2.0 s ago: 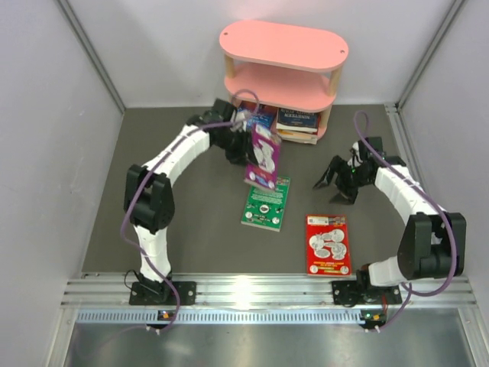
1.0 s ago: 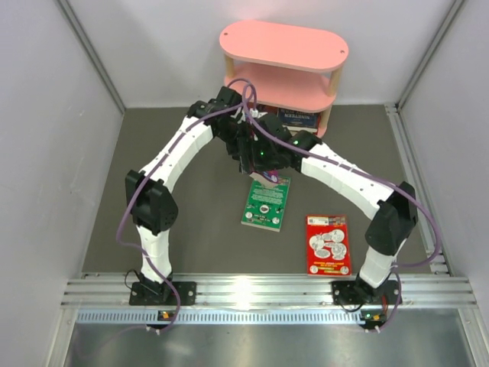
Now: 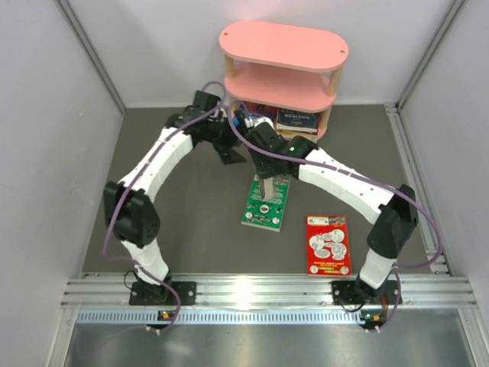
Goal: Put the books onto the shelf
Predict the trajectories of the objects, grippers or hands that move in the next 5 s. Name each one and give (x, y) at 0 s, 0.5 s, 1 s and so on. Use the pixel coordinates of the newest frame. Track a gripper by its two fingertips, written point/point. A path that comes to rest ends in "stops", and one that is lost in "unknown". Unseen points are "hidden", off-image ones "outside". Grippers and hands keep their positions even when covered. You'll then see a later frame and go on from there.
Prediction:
purple book: (264, 164) (242, 151) (241, 129) (251, 120) (245, 117) (243, 116) (244, 117) (245, 120) (247, 122) (250, 121) (255, 116)
left gripper: (254, 141)/(246, 161) (207, 137)/(188, 156) (206, 152)/(184, 170) (210, 159)/(189, 177) (209, 166)/(187, 183) (208, 171)/(186, 188) (209, 171)/(187, 189) (211, 168)/(191, 186) (221, 167)/(210, 176) (240, 156)/(237, 159) (253, 142)/(250, 145)
right gripper: (261, 176)/(268, 177) (254, 150)/(259, 154) (251, 129)/(257, 134) (263, 122)/(267, 129) (250, 122)/(254, 130) (247, 120)/(250, 132) (246, 118)/(251, 140) (243, 125)/(251, 151) (255, 134)/(267, 153) (298, 140)/(312, 156) (327, 146)/(341, 163)

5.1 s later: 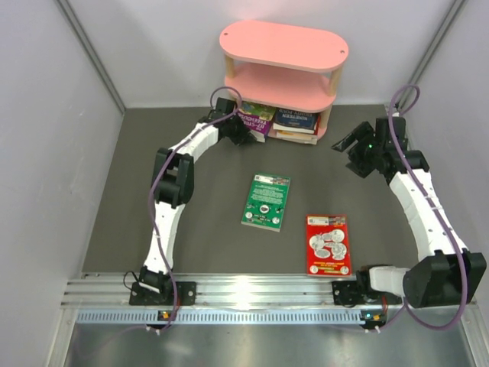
book with green back and red front: (266, 202) (266, 202) (266, 202) (265, 200) (269, 195) (267, 180) (266, 166) (264, 162) (259, 177) (253, 189) (243, 194)
left gripper: (255, 138)/(252, 141) (244, 140)/(241, 143) (247, 168)/(228, 182) (262, 198)/(245, 212) (260, 198)/(252, 209) (259, 182)/(252, 191) (258, 167)/(252, 173) (257, 161)/(251, 165) (255, 174)/(249, 176) (253, 183)/(247, 184) (249, 185)/(243, 186)
right gripper: (332, 148)/(345, 165) (320, 157)/(335, 174) (286, 193)/(302, 207) (267, 192)/(283, 204) (268, 192)/(279, 197) (266, 176)/(277, 184) (263, 161)/(276, 171) (260, 151)/(273, 165) (256, 154)/(268, 170) (252, 157)/(262, 174) (248, 162)/(254, 176)

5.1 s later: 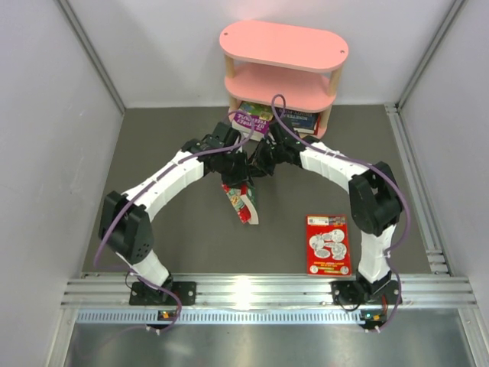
book with green back and red front: (241, 196) (240, 206) (247, 185) (254, 164) (260, 148) (262, 143) (256, 140) (247, 132) (250, 123) (249, 114) (248, 114)
left gripper: (248, 186)/(241, 187) (269, 186)/(246, 186) (265, 175)/(244, 183) (261, 164)/(241, 179) (256, 155)/(240, 174) (253, 153)/(242, 165) (246, 150)/(241, 155) (238, 139)/(233, 144) (242, 129)/(237, 134) (237, 115)/(230, 122) (225, 112)/(215, 124)
right gripper: (248, 163)/(252, 177) (246, 182)/(251, 188) (255, 165)/(261, 171) (264, 147)/(270, 153) (272, 135)/(278, 141) (276, 134)/(280, 140) (275, 133)/(275, 145) (272, 127)/(263, 152) (267, 125)/(258, 148) (266, 125)/(262, 150) (272, 130)/(274, 153)

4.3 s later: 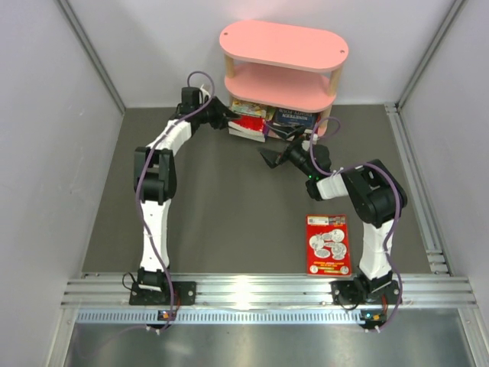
red book with white bubbles: (328, 245) (328, 245) (328, 245) (328, 245) (328, 245) (309, 243) (302, 227) (295, 210) (288, 194) (289, 191) (289, 188)
left gripper: (241, 116)/(235, 122) (229, 113)/(220, 123) (217, 110)/(206, 125) (258, 164)/(239, 176) (304, 225)/(281, 228) (310, 233)/(288, 237) (300, 219)/(277, 221) (289, 204)/(266, 205) (278, 189)/(255, 188) (279, 188)/(261, 192) (280, 186)/(266, 196)
right gripper: (264, 124)/(258, 148) (270, 128)/(270, 152) (276, 133)/(282, 155) (321, 157)/(342, 174) (325, 238)/(353, 252) (314, 259)/(323, 263) (308, 241)/(320, 249) (303, 222)/(318, 234) (298, 202)/(316, 220) (296, 194)/(309, 205) (293, 185)/(301, 190)

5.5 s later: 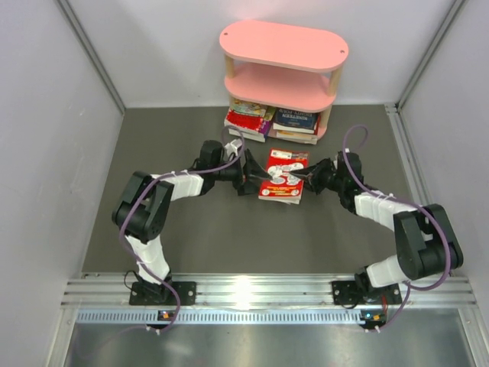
red book with white bubbles: (283, 176) (280, 164) (273, 168) (263, 186) (248, 196) (244, 189) (248, 170) (252, 152) (255, 142) (256, 137) (248, 142)
left gripper: (272, 178)/(258, 192) (275, 173)/(268, 176) (269, 175)/(263, 176) (262, 188)/(256, 189) (254, 197)/(247, 196) (250, 191)/(242, 192) (250, 174)/(238, 180) (250, 156)/(235, 169) (248, 154)/(233, 168) (246, 155)/(232, 170) (242, 156)/(236, 161)
right gripper: (289, 172)/(297, 178) (289, 166)/(299, 175) (281, 159)/(290, 174) (265, 156)/(272, 175) (256, 165)/(262, 181) (256, 163)/(262, 176) (261, 151)/(267, 161) (265, 138)/(271, 146) (268, 131)/(273, 138) (269, 128)/(274, 135) (263, 133)/(267, 142)

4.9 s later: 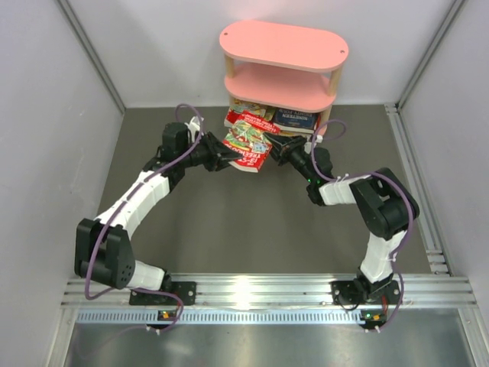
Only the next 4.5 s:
red book with white bubbles: (250, 141) (239, 148) (241, 129) (242, 128) (245, 121) (248, 113) stops
left gripper: (243, 156)/(238, 161) (232, 160)/(227, 164) (234, 142)/(228, 147) (235, 140)/(230, 145) (240, 125)/(231, 137) (245, 109)/(231, 129) (231, 108)/(217, 126) (219, 123)/(204, 140) (215, 146)/(197, 162) (200, 154)/(185, 163)
right gripper: (263, 133)/(268, 140) (266, 129)/(258, 154) (266, 119)/(256, 142) (265, 117)/(255, 140) (265, 118)/(256, 142) (266, 120)/(257, 145) (266, 121)/(257, 146) (250, 113)/(252, 134) (240, 131)/(244, 135) (254, 148)/(267, 157)

